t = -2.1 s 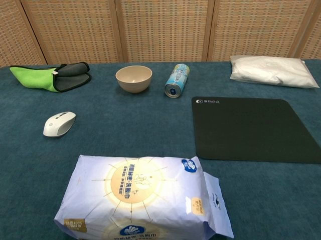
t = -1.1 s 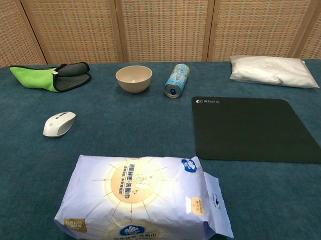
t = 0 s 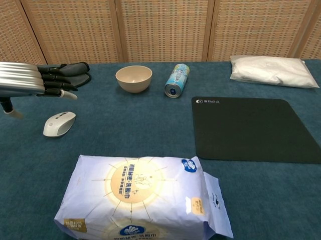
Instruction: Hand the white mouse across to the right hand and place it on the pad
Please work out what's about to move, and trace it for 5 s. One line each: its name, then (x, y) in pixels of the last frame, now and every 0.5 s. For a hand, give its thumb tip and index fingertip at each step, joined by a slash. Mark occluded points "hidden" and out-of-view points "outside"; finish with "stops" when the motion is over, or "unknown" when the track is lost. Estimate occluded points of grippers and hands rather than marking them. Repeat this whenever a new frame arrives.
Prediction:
white computer mouse: (59, 125) (59, 125) (59, 125) (57, 124) (84, 112) (124, 113) (141, 131) (148, 134) stops
left robot hand: (23, 117)/(76, 98) (27, 124)/(82, 109) (35, 129)/(79, 119) (42, 126)/(77, 119) (69, 114)/(99, 108) (111, 113)/(140, 109) (129, 127)/(157, 128) (136, 121)/(177, 119) (114, 92)/(167, 68) (79, 67)/(123, 21) outside

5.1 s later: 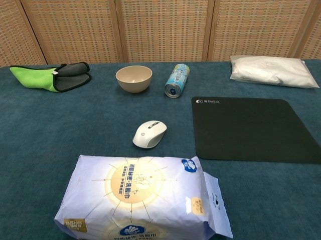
white computer mouse: (149, 134) (149, 134) (149, 134) (149, 133) (149, 133) (152, 135) (180, 124) (219, 107) (244, 114) (255, 125) (254, 123)
right robot hand: outside (272, 122)/(217, 75) (208, 145)/(155, 116) (183, 150)/(137, 129) (175, 149)/(132, 128) (168, 148)/(136, 132) (193, 132)/(166, 126) (233, 111)/(205, 112) (259, 117)/(230, 119) (269, 128)/(241, 131) (272, 124)/(235, 130)

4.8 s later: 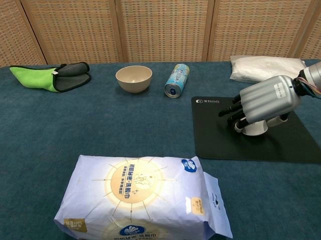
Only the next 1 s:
right robot hand: (268, 125)/(239, 130) (279, 122)/(230, 130) (293, 97)/(238, 83)

